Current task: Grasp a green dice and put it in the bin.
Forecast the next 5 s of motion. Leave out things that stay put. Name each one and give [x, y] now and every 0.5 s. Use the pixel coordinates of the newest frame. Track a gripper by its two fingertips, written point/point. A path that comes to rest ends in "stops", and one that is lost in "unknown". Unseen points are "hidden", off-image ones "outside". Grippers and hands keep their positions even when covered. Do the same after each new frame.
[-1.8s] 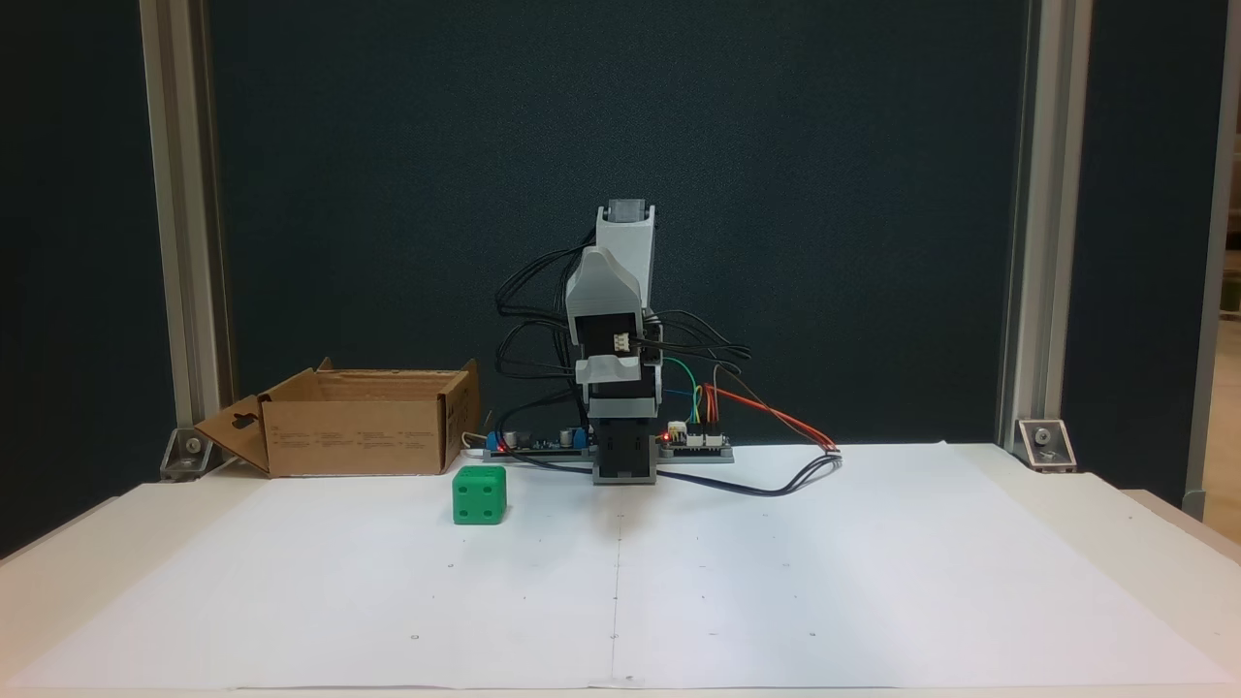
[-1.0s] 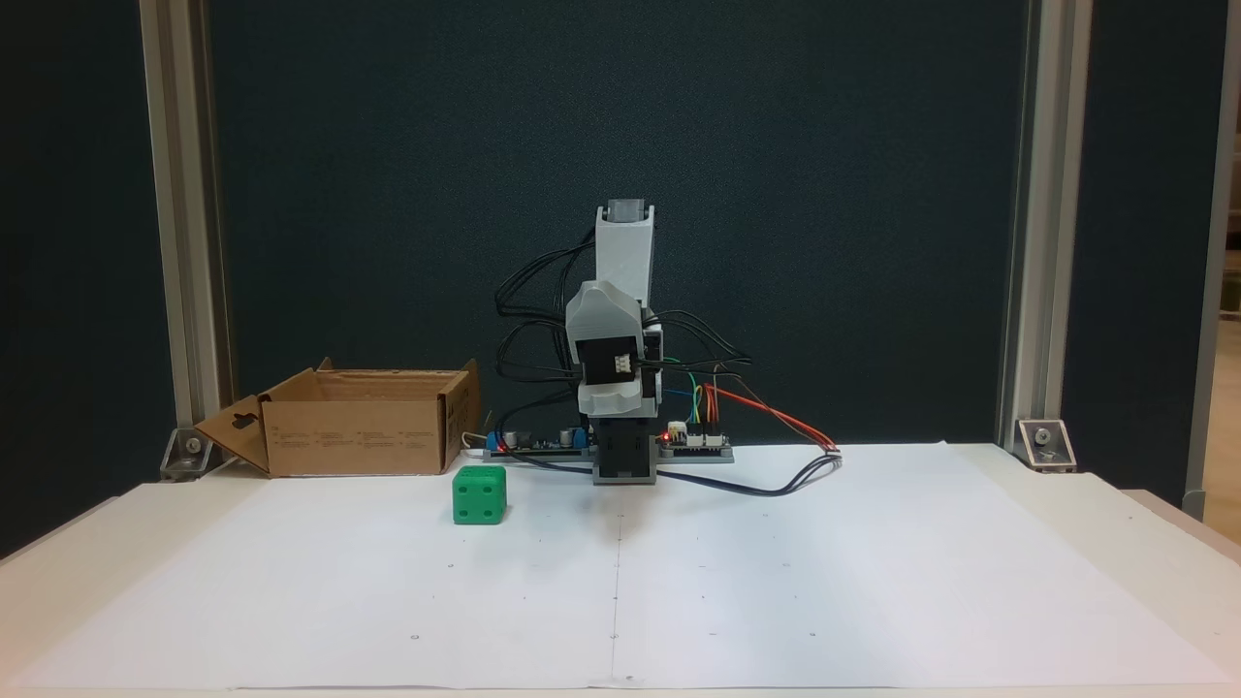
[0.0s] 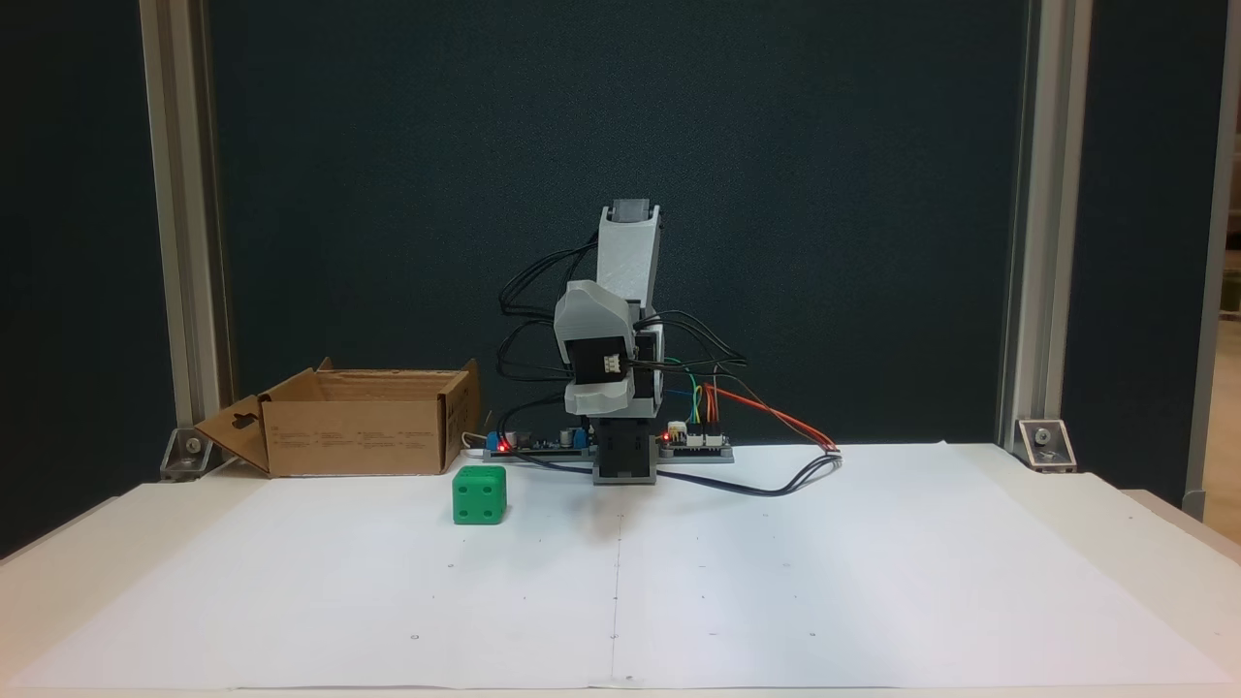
grey robot gripper: [578, 285]/[582, 401] [578, 285]/[582, 401] [552, 309]/[570, 423] [512, 325]/[548, 418] [474, 338]/[524, 379] [483, 366]/[519, 369] [512, 397]/[520, 390] [499, 404]/[520, 396] [484, 427]/[510, 419] [472, 454]/[497, 445] [472, 480]/[498, 468]

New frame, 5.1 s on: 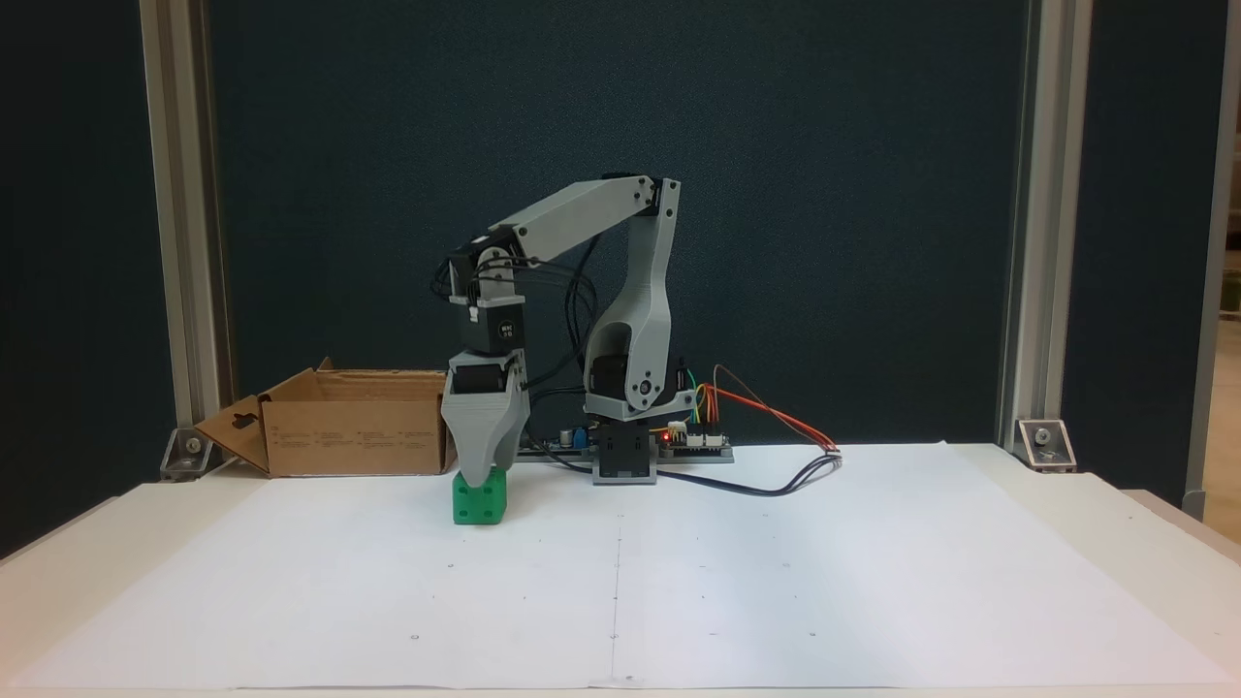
green dice: [479, 494] [479, 494] [479, 494] [479, 494] [479, 494] [482, 491] [445, 429] [398, 351] [372, 328] [374, 364] hidden
grey robot gripper: [473, 485]/[498, 473] [463, 494]/[492, 482] [455, 505]/[487, 490] [453, 514]/[485, 496] [460, 520]/[486, 499] [466, 520]/[490, 499] [424, 450]/[459, 439] [370, 364]/[419, 364] [340, 335]/[399, 340] [311, 344]/[381, 359] [327, 321]/[395, 364]

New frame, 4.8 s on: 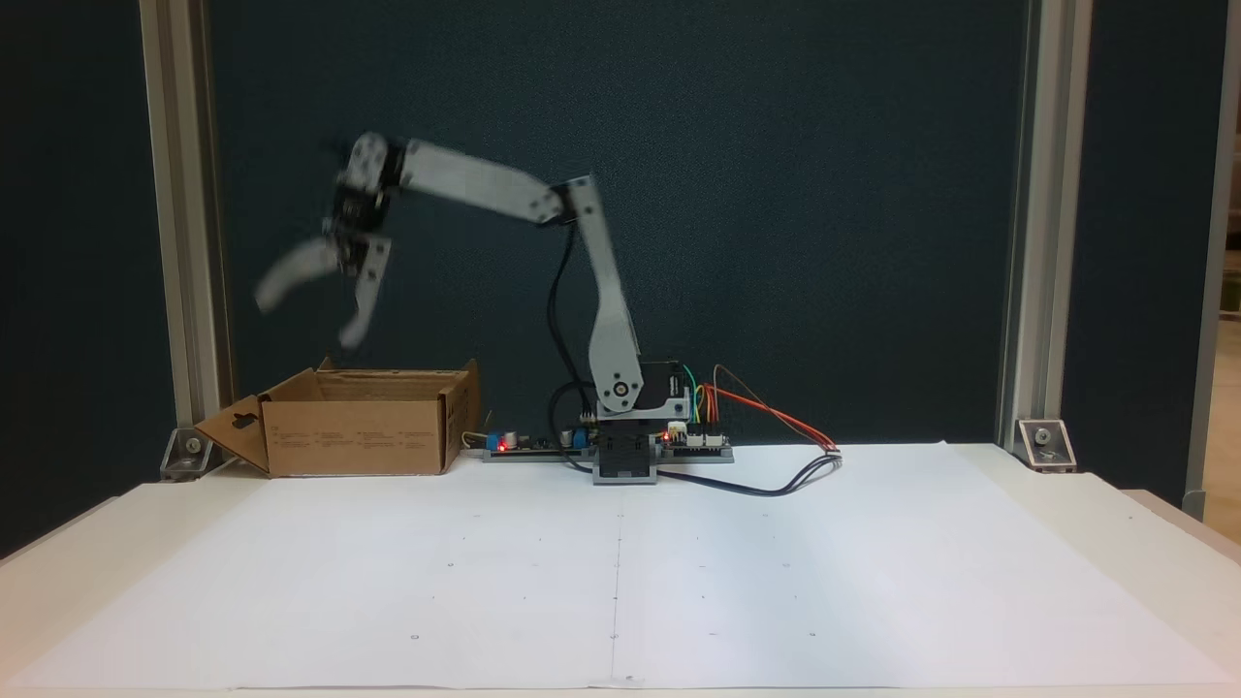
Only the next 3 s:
grey robot gripper: [262, 308]/[347, 343] [424, 340]/[468, 394] [586, 372]/[589, 445] [588, 406]/[589, 513] [588, 348]/[588, 454] [594, 297]/[595, 410] [599, 262]/[601, 384]

